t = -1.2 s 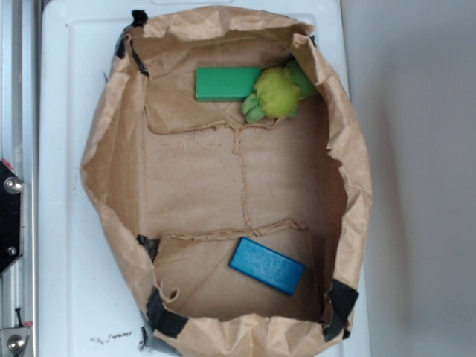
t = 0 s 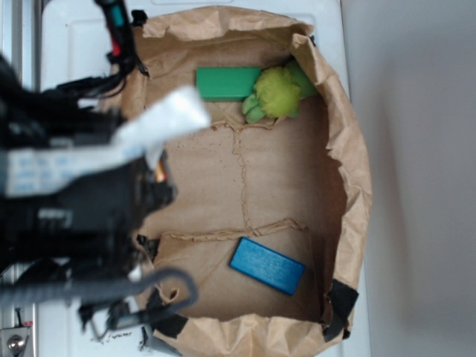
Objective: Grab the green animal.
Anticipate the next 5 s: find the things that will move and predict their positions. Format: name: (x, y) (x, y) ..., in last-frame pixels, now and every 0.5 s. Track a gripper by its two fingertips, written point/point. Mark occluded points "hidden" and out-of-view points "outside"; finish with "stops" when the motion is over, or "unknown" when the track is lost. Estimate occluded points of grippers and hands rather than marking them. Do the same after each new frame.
robot's right gripper: (124, 141)/(152, 239) (162, 86)/(190, 172) (201, 104)/(229, 181) (232, 95)/(261, 165) (242, 89)/(274, 157) (242, 89)/(274, 157) (242, 89)/(274, 156) (253, 97)/(284, 160) (264, 92)/(295, 154) (269, 84)/(302, 144) (263, 86)/(297, 144)

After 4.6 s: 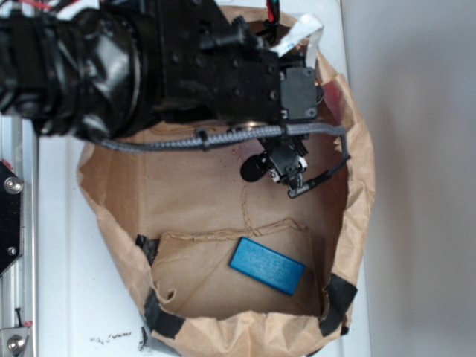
green plush animal: hidden hidden hidden hidden hidden hidden hidden hidden (254, 106) (238, 100) (211, 101)
robot's right gripper: (268, 84)/(302, 144) (264, 85)/(299, 143) (264, 82)/(300, 138) (269, 80)/(305, 134) (277, 81)/(313, 134) (288, 97)/(310, 130) (290, 98)/(309, 127) (266, 93)/(282, 125) (242, 86)/(251, 124) (233, 67)/(235, 110) (210, 93)/(213, 140)

